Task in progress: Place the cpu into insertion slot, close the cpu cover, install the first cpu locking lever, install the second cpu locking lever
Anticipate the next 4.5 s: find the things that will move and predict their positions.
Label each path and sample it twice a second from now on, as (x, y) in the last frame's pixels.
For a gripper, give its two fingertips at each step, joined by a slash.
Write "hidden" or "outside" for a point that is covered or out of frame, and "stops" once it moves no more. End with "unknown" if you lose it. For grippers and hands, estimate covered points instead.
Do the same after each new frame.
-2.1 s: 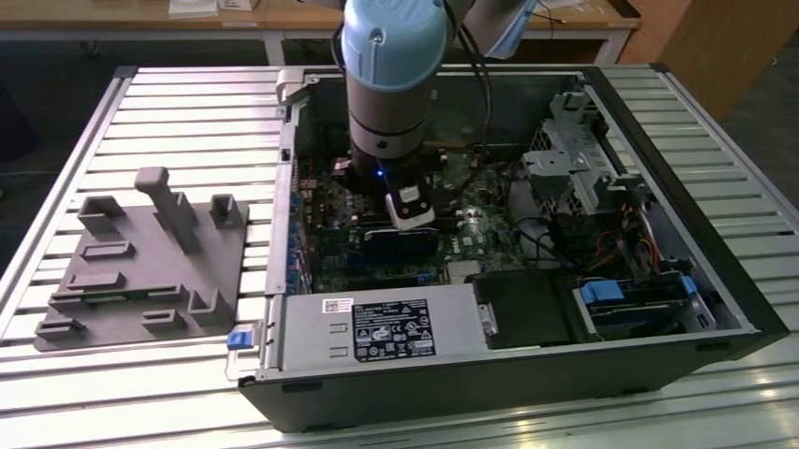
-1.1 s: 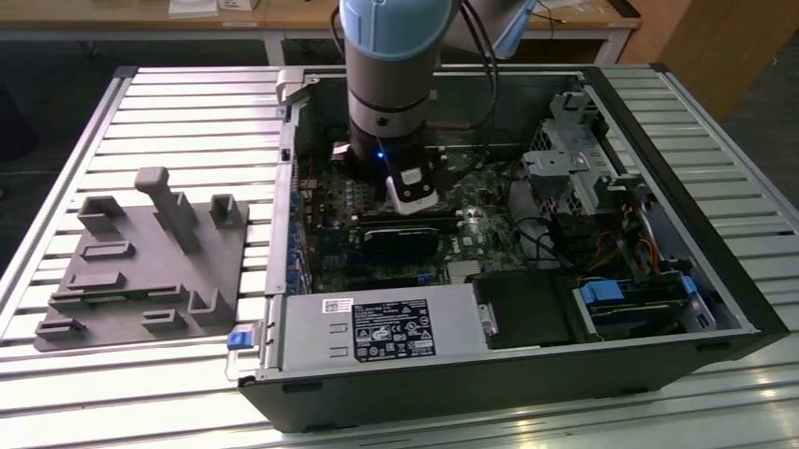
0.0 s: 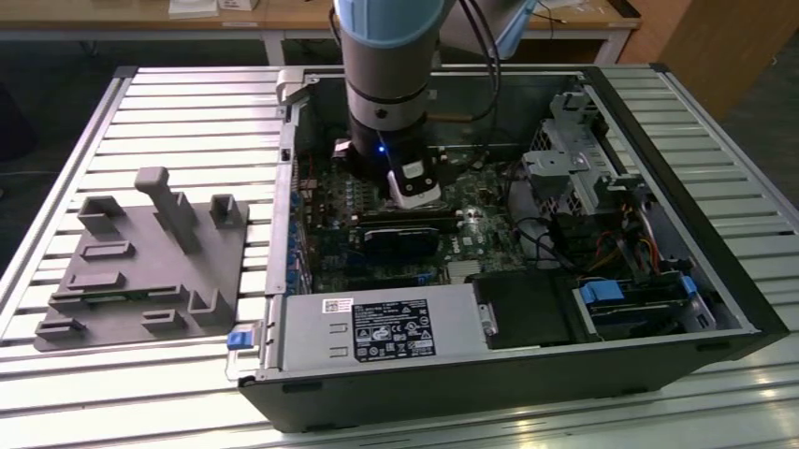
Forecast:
gripper: (387, 197)/(387, 197) (395, 197)/(395, 197) (396, 199)/(396, 199) (404, 198)/(404, 198) (411, 197)/(411, 197) (415, 195)/(414, 195) (416, 191)/(415, 191) (417, 188)/(416, 188) stops

